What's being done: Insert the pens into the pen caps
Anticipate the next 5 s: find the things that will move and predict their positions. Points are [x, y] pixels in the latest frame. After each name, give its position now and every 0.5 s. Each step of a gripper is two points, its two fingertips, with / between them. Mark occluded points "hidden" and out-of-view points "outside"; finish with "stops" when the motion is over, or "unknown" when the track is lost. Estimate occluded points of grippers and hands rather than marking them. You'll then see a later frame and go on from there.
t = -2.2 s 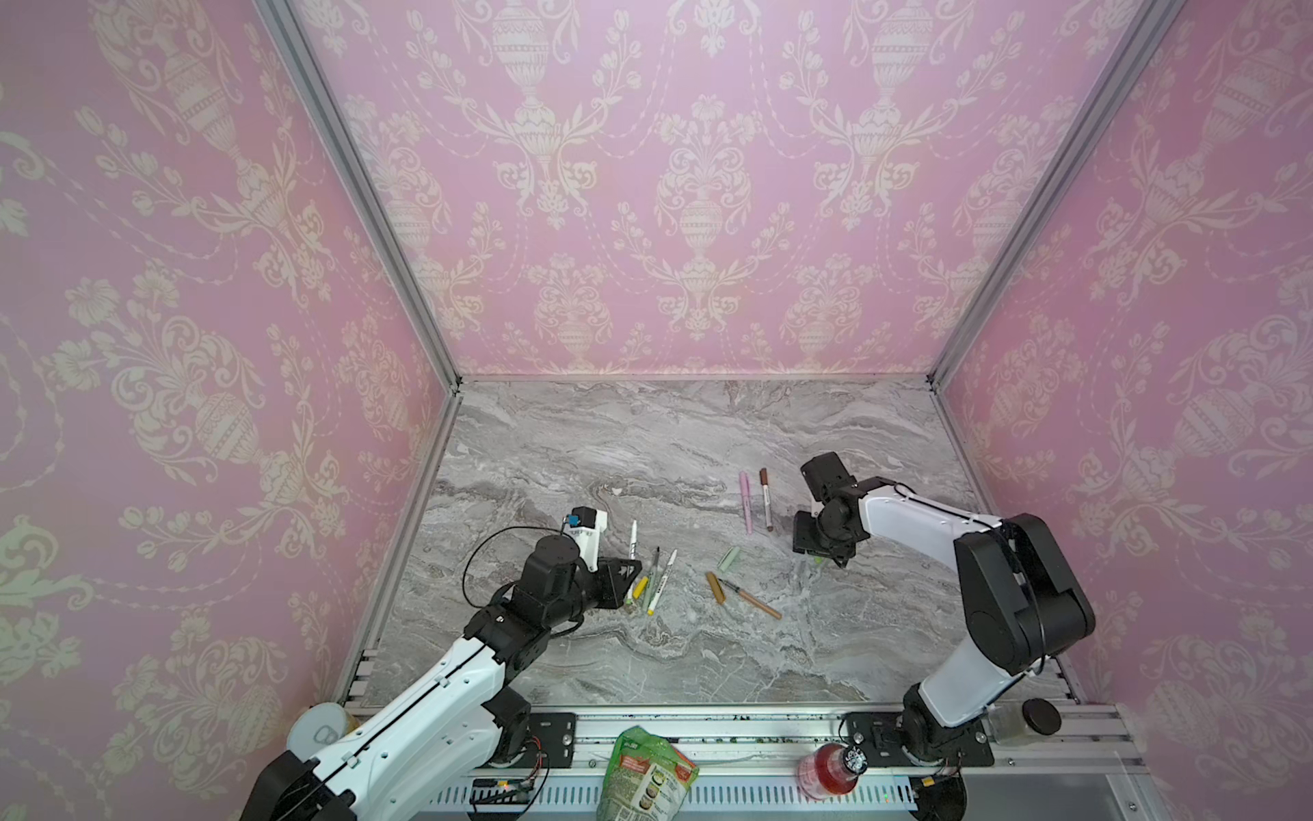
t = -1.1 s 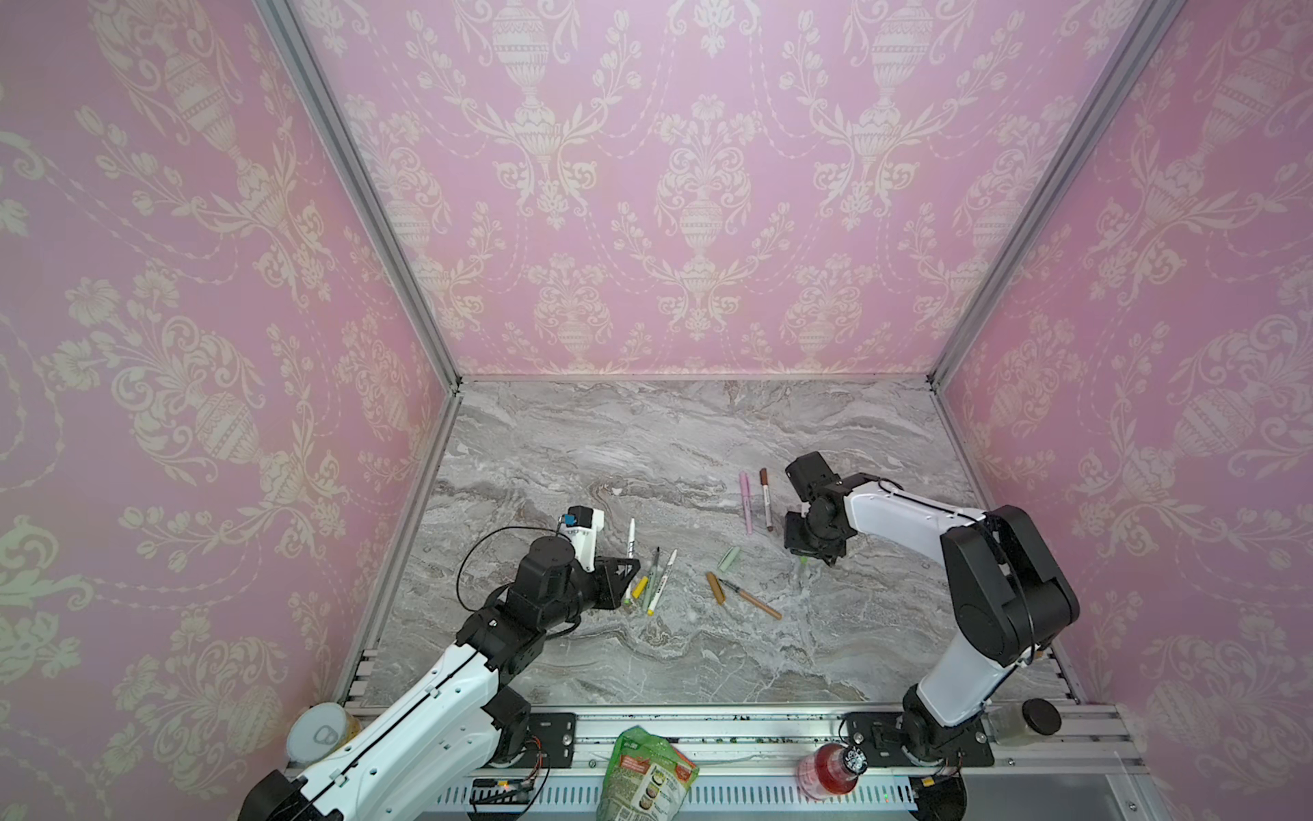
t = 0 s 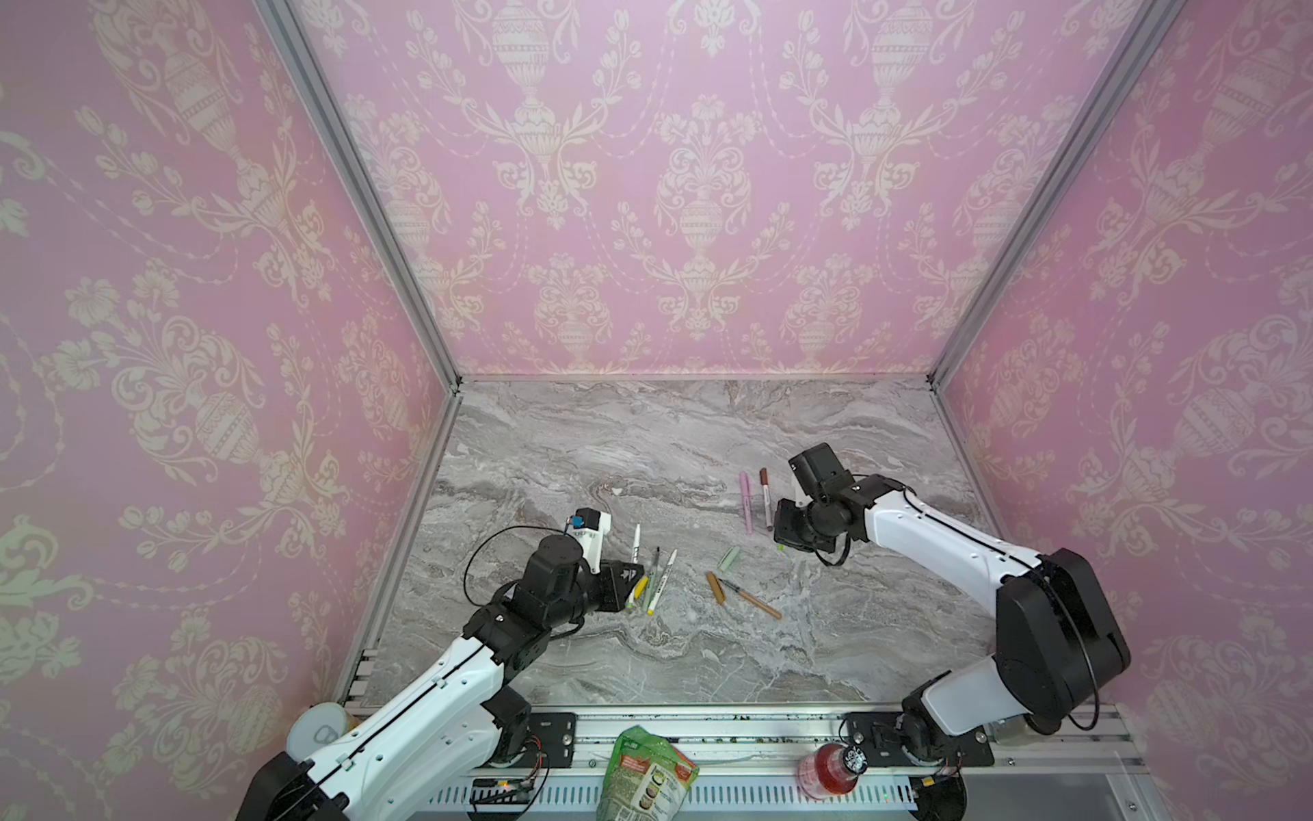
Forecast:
white pen: [636, 552] [669, 564] stops
bright green pen cap: [775, 540] [724, 523] [689, 532] [685, 530] stops
robot's left gripper: [638, 571]/[642, 570] [670, 584]/[674, 585] [681, 582]/[685, 582] [681, 580]/[685, 581] [680, 577]/[684, 578] stops
robot's right gripper: [776, 537]/[781, 538] [721, 512]/[725, 514] [685, 520]/[688, 522] [682, 519]/[685, 521] [681, 517]/[685, 519] [682, 515]/[686, 517] [682, 514]/[685, 516] [681, 513]/[684, 515] [679, 517]/[682, 519] stops

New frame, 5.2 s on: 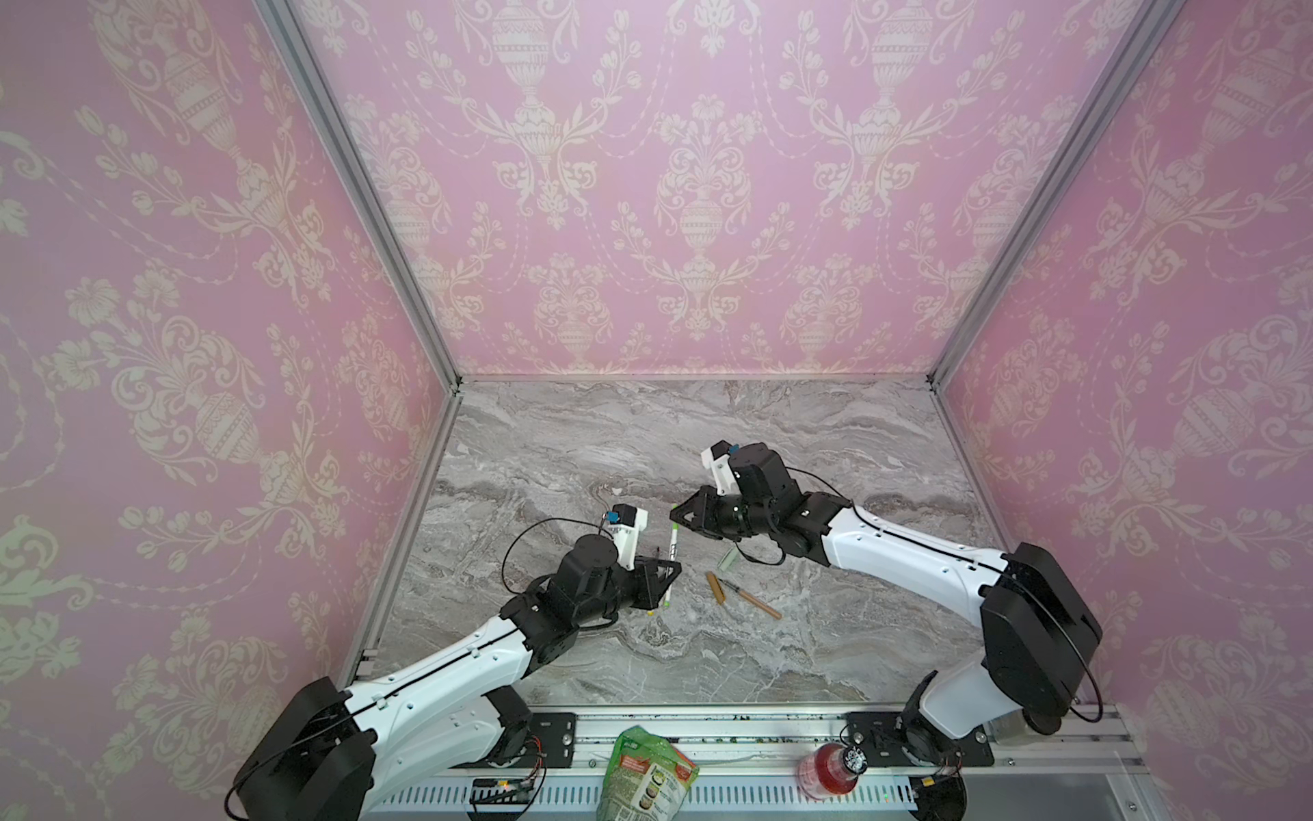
white pen: [673, 554] [669, 560] [668, 559] [673, 551] [673, 550] [671, 544] [662, 549] [654, 553] [660, 537] [666, 520] [680, 514]
bright green pen cap: [675, 527] [671, 540] [673, 537] [680, 527] [678, 527] [675, 521] [667, 525] [660, 528] [663, 511] [667, 494] [682, 484]
robot's left gripper: [676, 567]/[679, 567] [672, 569]/[675, 569] [669, 569]/[673, 571] [674, 567]/[678, 569] [677, 562]/[681, 564] [677, 555]/[680, 557] [665, 550]/[669, 552] [655, 558]/[659, 560] [668, 531]/[671, 532] stops
robot's right gripper: [670, 516]/[674, 518] [668, 529]/[671, 530] [668, 529]/[675, 531] [666, 486]/[689, 488] [662, 510]/[674, 510] [666, 507]/[670, 507] [656, 510]/[660, 511] [651, 520]/[654, 521] [661, 480]/[678, 484] [666, 507]/[682, 510] [660, 519]/[664, 519]

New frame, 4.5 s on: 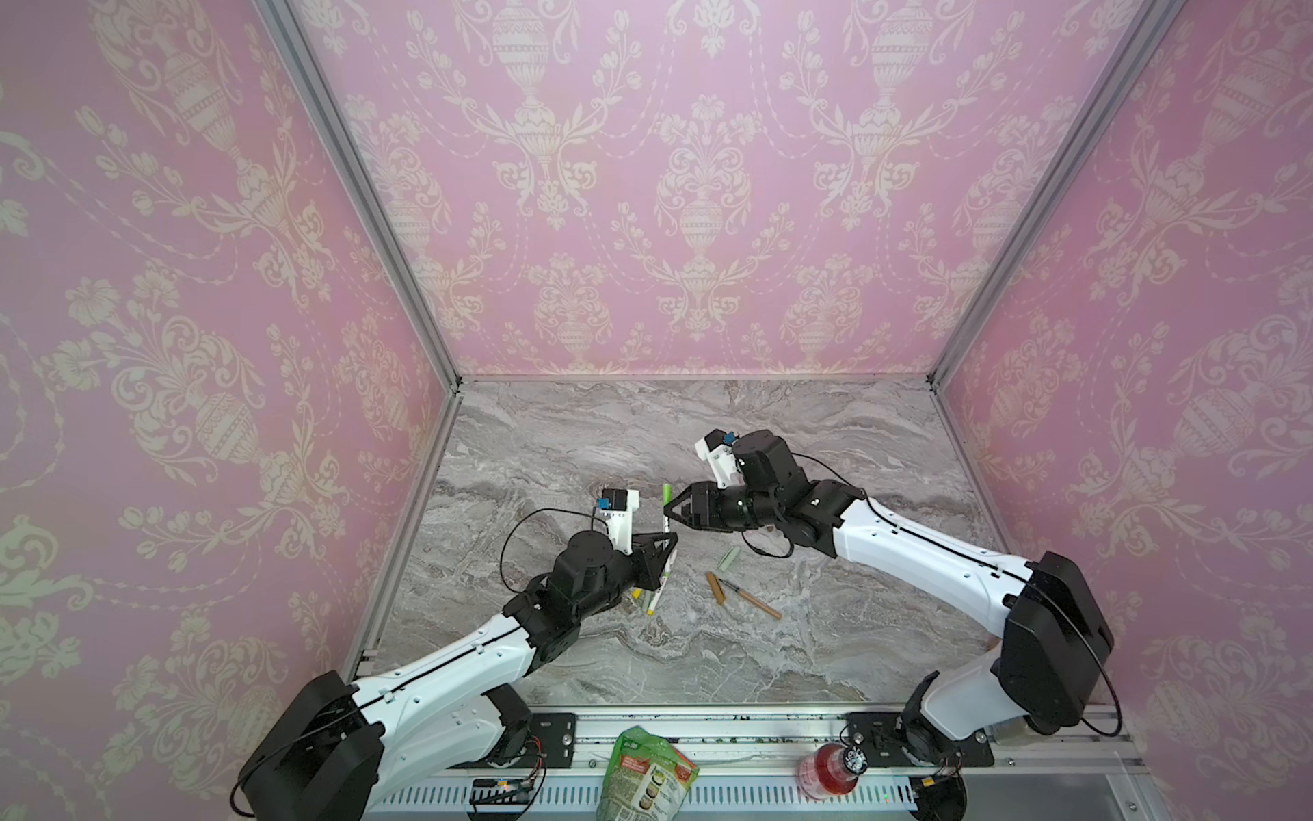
white pen: [667, 519] [681, 514] [695, 509] [716, 510] [732, 511] stops
bright green pen cap: [667, 493] [683, 483] [700, 474] hidden hidden hidden [724, 486] stops
robot's left gripper: [672, 537]/[676, 537] [676, 534]/[679, 534] [655, 537]/[676, 538] [626, 556]/[651, 556] [627, 561]/[654, 561] [629, 559]/[655, 559] [628, 554]/[655, 554] [625, 555]/[660, 560] stops
robot's right gripper: [665, 510]/[681, 512] [661, 519]/[664, 519] [689, 498]/[693, 499] [725, 503]/[729, 503] [727, 504]/[731, 504] [724, 501]/[734, 501] [722, 482]/[735, 482] [727, 571]/[743, 564] [737, 597]/[755, 588] [737, 606]/[750, 599] [737, 606]/[742, 603]

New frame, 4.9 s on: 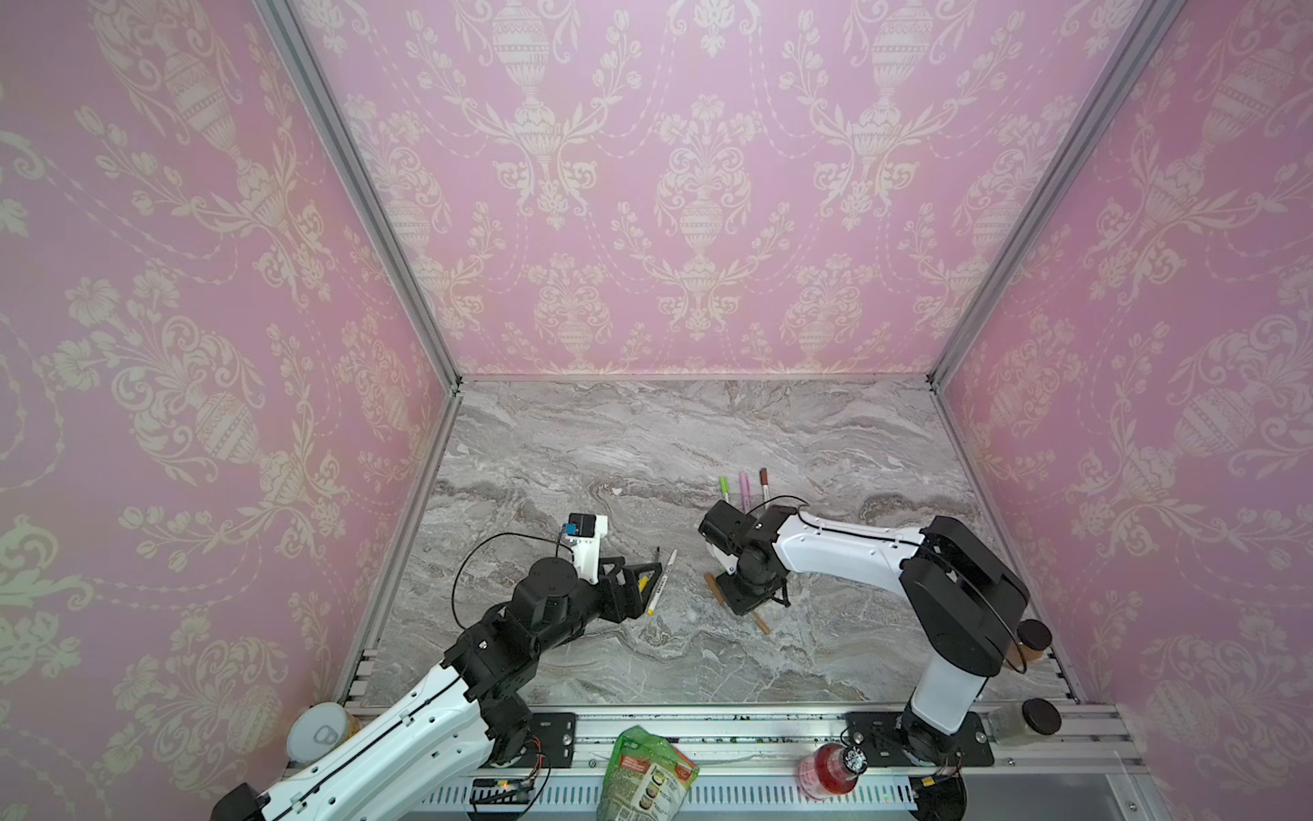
tan pen: [747, 605] [730, 577] [683, 513] [663, 527] [663, 527] [639, 535] [620, 542] stops
robot's left gripper: [624, 562]/[660, 568] [624, 558]/[660, 566] [651, 553]/[681, 567] [663, 542]/[687, 553] [669, 541]/[674, 544] [646, 544]/[650, 545] [625, 557]/[629, 558] stops
robot's right gripper: [737, 605]/[743, 602] [722, 572]/[726, 569] [679, 509]/[683, 508] [659, 521]/[662, 520] [659, 522]/[662, 522] [668, 532]/[682, 530] [704, 604]/[723, 599] [690, 614]/[709, 611] [693, 607]/[714, 601] [706, 593]/[730, 589] [704, 581]/[728, 577]

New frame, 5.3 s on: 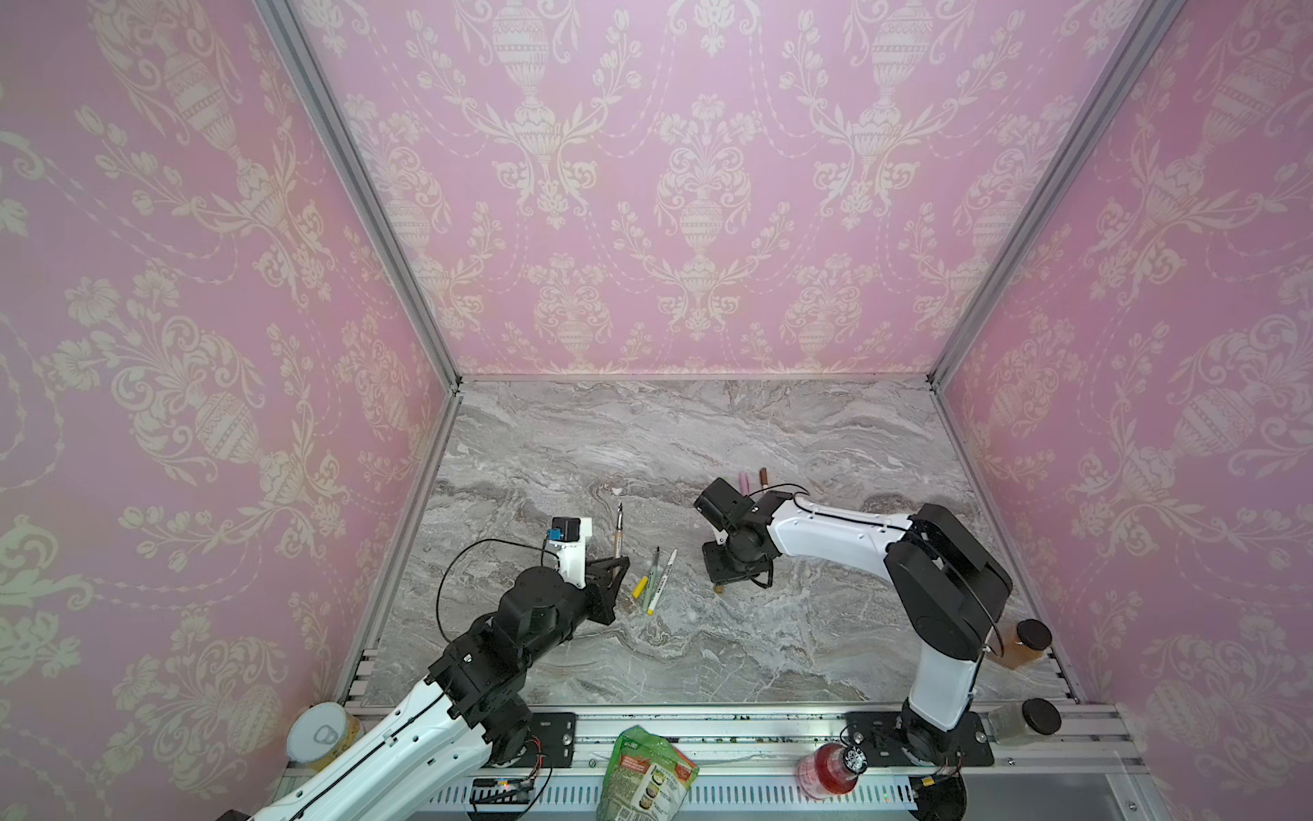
tan pen: [618, 544] [619, 544] [620, 542] [634, 549] [650, 559] [661, 562] [660, 562] stops
orange-brown pen cap: [716, 581] hidden hidden hidden [698, 521] [677, 511] [670, 513] stops
robot's left gripper: [623, 561]/[628, 562] [624, 562]/[628, 562] [624, 561]/[628, 562] [629, 564]/[634, 565] [653, 579]/[657, 580] [660, 584]/[664, 586] [660, 584]/[664, 586] [658, 580]/[662, 581] [656, 575]/[661, 576] stops
robot's right gripper: [715, 576]/[729, 573] [714, 578]/[720, 576] [707, 578]/[714, 577] [710, 574]/[715, 573] [696, 512]/[701, 512] [673, 500]/[677, 501] [665, 505]/[669, 506] stops

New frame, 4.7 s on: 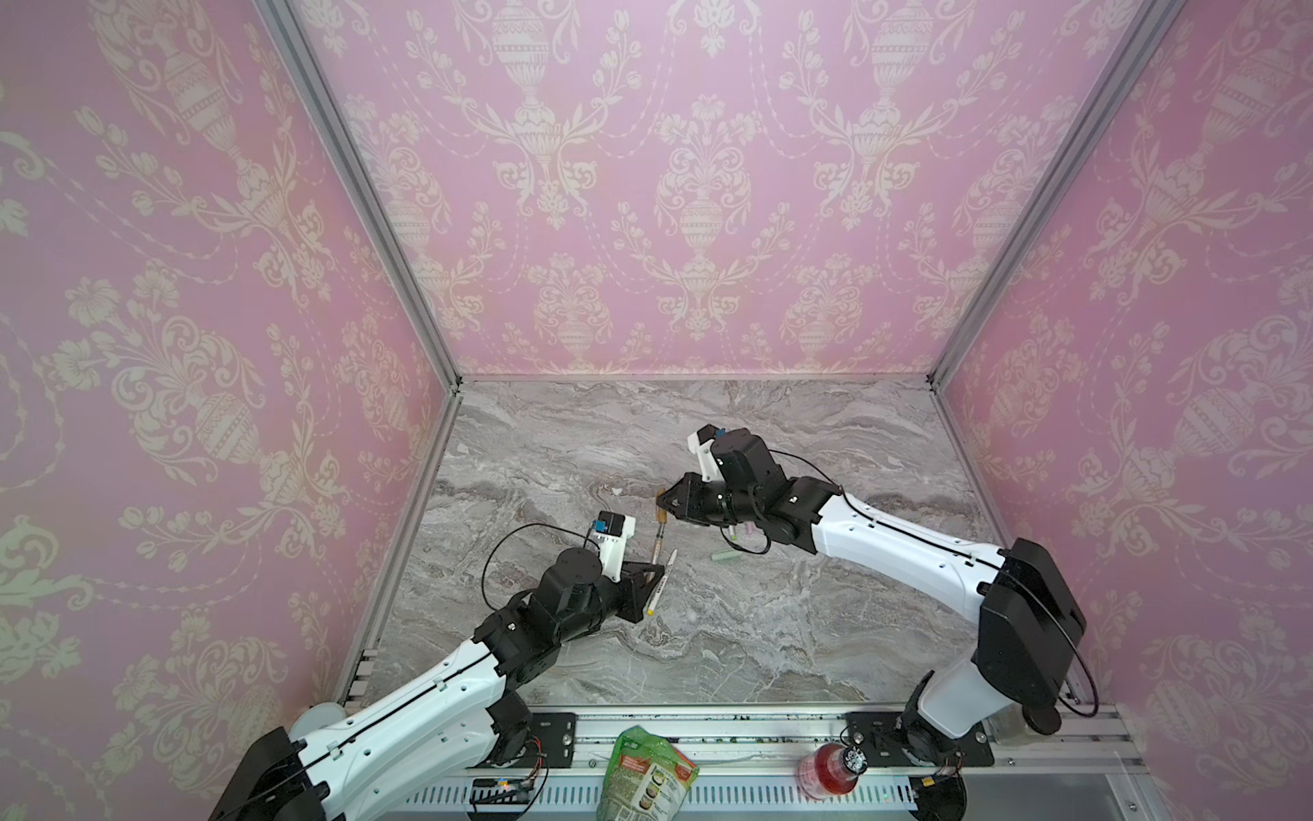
tan pen: [654, 552] [654, 554] [654, 556] [648, 560] [636, 568] [637, 567] [645, 566] [670, 543] [694, 520] [709, 508] [708, 504]
orange-brown pen cap: [661, 513] [661, 515] [659, 530] [652, 535] [640, 546] [641, 544] [649, 541] [675, 515] [700, 488] [715, 477] [713, 472]
robot's left gripper: [658, 569]/[662, 570] [659, 568]/[663, 569] [659, 570]/[663, 571] [654, 571]/[659, 572] [636, 577]/[640, 579] [640, 578]/[645, 579] [650, 580]/[655, 581] [677, 532]/[682, 534] [702, 523]/[706, 525] [715, 524]/[720, 525] [704, 525]/[717, 529]
robot's right gripper: [658, 501]/[662, 502] [659, 505]/[662, 506] [657, 519]/[661, 521] [652, 524]/[656, 525] [639, 538]/[643, 539] [639, 538]/[643, 539] [646, 537]/[650, 538] [676, 513]/[687, 514] [698, 515]/[714, 516] [701, 508]/[711, 509] [700, 505]/[704, 505]

